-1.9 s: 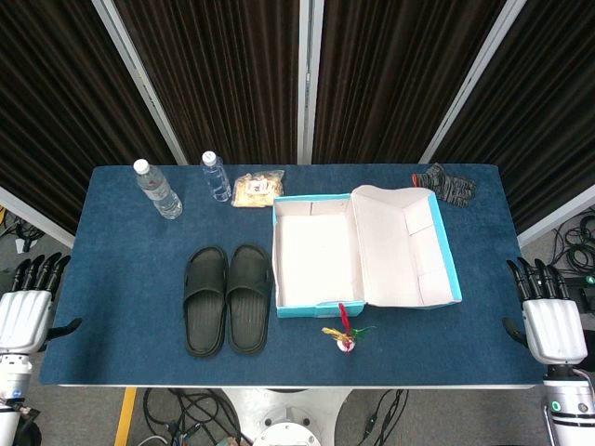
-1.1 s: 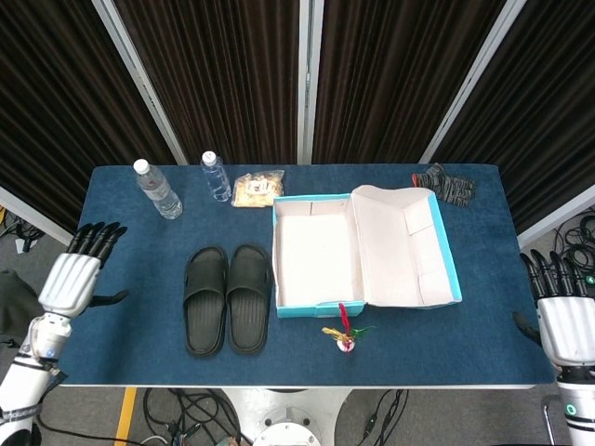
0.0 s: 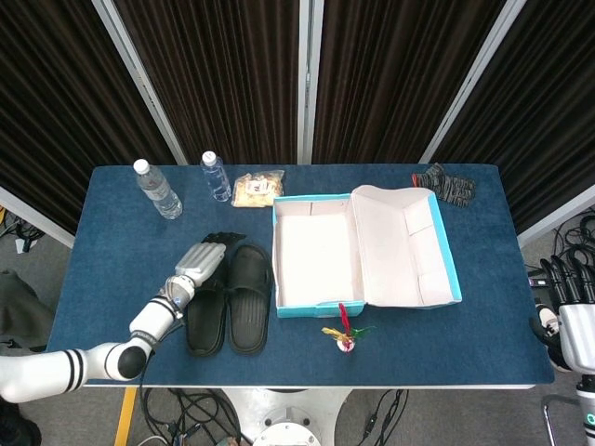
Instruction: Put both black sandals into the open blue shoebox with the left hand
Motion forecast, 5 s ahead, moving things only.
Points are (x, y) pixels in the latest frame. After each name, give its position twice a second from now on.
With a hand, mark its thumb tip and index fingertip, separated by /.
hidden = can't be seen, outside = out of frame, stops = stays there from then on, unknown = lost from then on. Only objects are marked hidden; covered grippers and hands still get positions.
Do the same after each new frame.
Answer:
black sandal: (249, 298) (249, 298) (245, 296) (235, 266) (259, 238) (303, 226) (323, 235) (329, 244) (329, 250) (327, 253) (326, 254)
left robot hand: (226, 289)/(245, 236) (229, 287)/(241, 244) (228, 283)/(235, 251) (214, 262)/(218, 221) (235, 240)/(240, 191) (279, 227)/(286, 180) (301, 235)/(305, 193) (308, 245)/(310, 205) (308, 252)/(311, 212) (306, 258)/(311, 213) (308, 254)/(315, 197)
right robot hand: (531, 319)/(541, 259) (531, 319)/(542, 260) (529, 321)/(540, 261) (532, 321)/(543, 262) (532, 320)/(543, 261) (533, 318)/(543, 258) (534, 317)/(542, 256) (537, 318)/(547, 256) (541, 319)/(551, 257) (543, 321)/(555, 259) (543, 322)/(555, 261)

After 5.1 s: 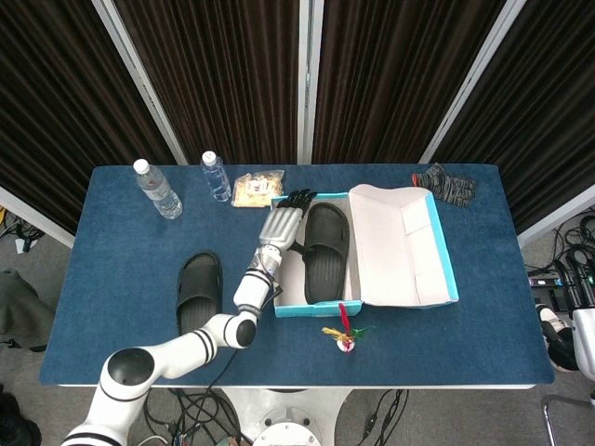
black sandal: (199, 307) (199, 307) (199, 307) (199, 307) (200, 308) (202, 301) (219, 268) (264, 230) (288, 233) (292, 242) (292, 249)
left robot hand: (309, 253)/(316, 193) (260, 248)/(270, 182) (201, 278)/(212, 219) (188, 296)/(201, 248) (190, 301)/(205, 260) (189, 295)/(205, 253) (204, 261)/(213, 220) (245, 225)/(251, 179) (271, 229)/(277, 184) (277, 238)/(282, 194) (278, 243)/(284, 203)
right robot hand: (543, 322)/(555, 261) (542, 321)/(553, 260) (533, 318)/(543, 257) (532, 316)/(540, 256) (532, 317)/(542, 258) (534, 319)/(544, 258) stops

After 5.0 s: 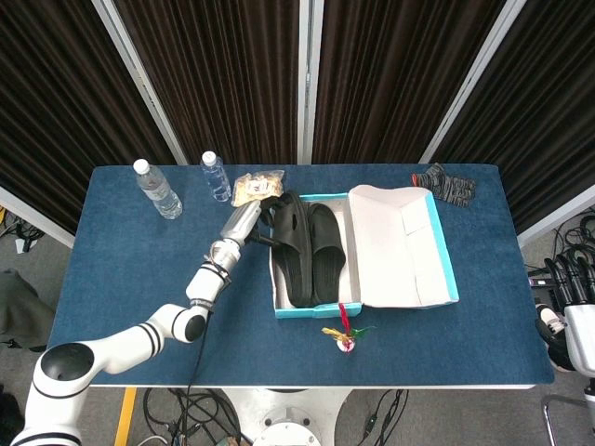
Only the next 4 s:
black sandal: (292, 249) (288, 256) (290, 265) (289, 259) stops
left robot hand: (278, 243)/(284, 203) (275, 254)/(281, 214) (275, 259)/(284, 220) (279, 263)/(289, 209) (284, 264)/(289, 209) (286, 265)/(290, 214) (280, 263)/(287, 215) (233, 258)/(241, 209) (121, 284)/(111, 237)

